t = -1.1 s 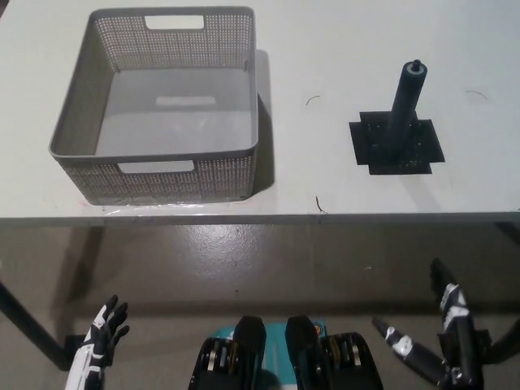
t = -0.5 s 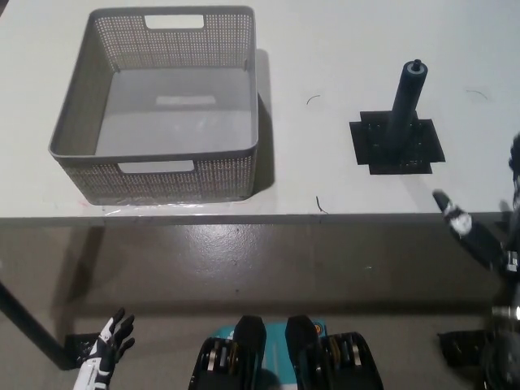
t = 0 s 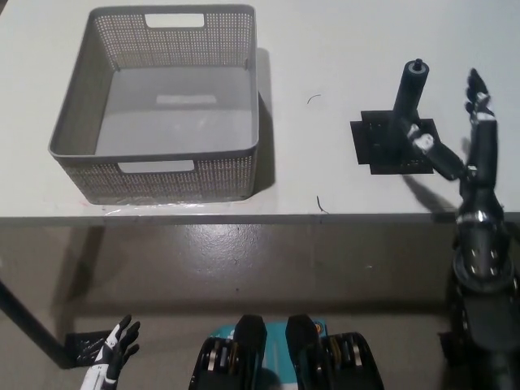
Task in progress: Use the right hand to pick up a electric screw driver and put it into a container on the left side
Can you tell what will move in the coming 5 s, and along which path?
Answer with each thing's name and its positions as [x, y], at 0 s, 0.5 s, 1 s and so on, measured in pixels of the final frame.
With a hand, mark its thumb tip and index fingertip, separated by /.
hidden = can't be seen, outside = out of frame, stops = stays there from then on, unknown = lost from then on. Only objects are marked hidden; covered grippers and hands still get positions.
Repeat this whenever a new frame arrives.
black cylindrical electric screwdriver: [404, 109] [404, 109] [404, 109] [402, 110] [397, 115] [390, 93] [365, 40] [301, 18] [221, 21] [193, 59] [202, 107]
left robot hand: [138, 347]/[129, 316] [141, 348]/[133, 318] [147, 350]/[140, 319] [156, 351]/[152, 321] [159, 349]/[157, 319] [158, 355]/[159, 321] [155, 370]/[162, 325] [164, 377]/[171, 332] [181, 386]/[187, 343] [199, 384]/[199, 348] [211, 388]/[209, 350]
right robot hand: [402, 120]/[474, 69] [389, 112]/[447, 75] [381, 117]/[429, 91] [369, 97]/[420, 83] [379, 99]/[399, 81] [373, 75]/[392, 57] [346, 18]/[367, 0] [278, 0]/[299, 0] [194, 2]/[214, 0] [169, 34]/[186, 19] [178, 85]/[197, 54]

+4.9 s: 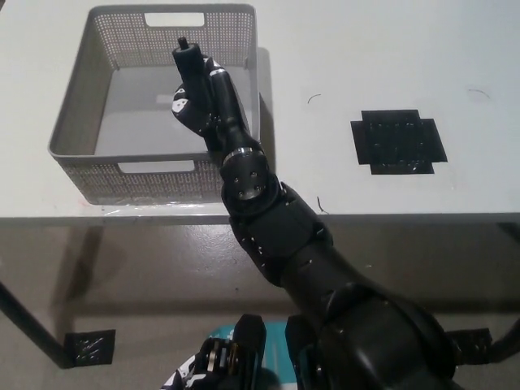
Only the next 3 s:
black cylindrical electric screwdriver: [202, 104] [200, 121] [204, 127] [221, 124] [229, 123] stops
left robot hand: [210, 388]/[208, 349] [218, 388]/[214, 352] [222, 388]/[218, 356] [223, 388]/[220, 360] [218, 388]/[216, 366] [193, 388]/[196, 357] [168, 382]/[174, 340]
right robot hand: [181, 85]/[197, 56] [164, 85]/[196, 44] [166, 83]/[211, 28] [210, 68]/[268, 8] [314, 130]/[383, 60] [394, 286]/[458, 219] [407, 364]/[456, 314]

